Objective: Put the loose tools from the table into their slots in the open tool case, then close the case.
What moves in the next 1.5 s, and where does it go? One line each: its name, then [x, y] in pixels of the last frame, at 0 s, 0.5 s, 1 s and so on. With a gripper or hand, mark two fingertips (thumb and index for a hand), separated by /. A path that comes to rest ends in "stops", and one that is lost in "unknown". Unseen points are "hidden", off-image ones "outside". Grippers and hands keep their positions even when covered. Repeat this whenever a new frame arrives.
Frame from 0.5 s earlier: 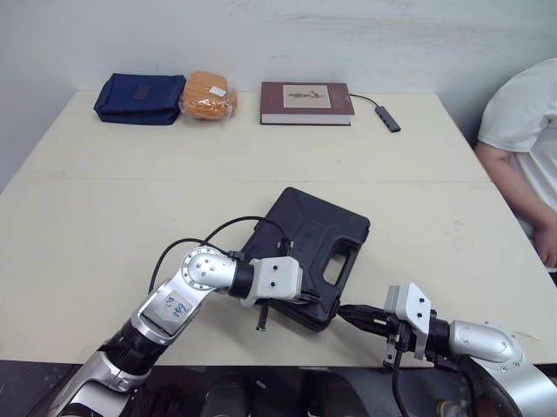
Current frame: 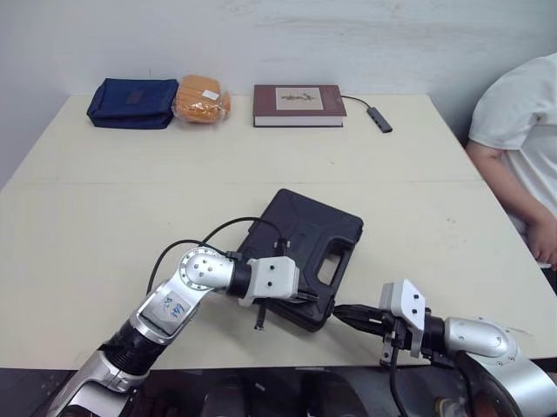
left gripper: [319, 296]/[317, 300] [224, 253]/[235, 271] [128, 226]/[154, 255] [50, 259]/[89, 281]
right gripper: [333, 308]/[332, 312] [405, 266]/[399, 282] [471, 229]/[458, 258] [501, 212]/[481, 256]
human hand: [555, 251]/[554, 268] outside outside [555, 238]/[552, 252]

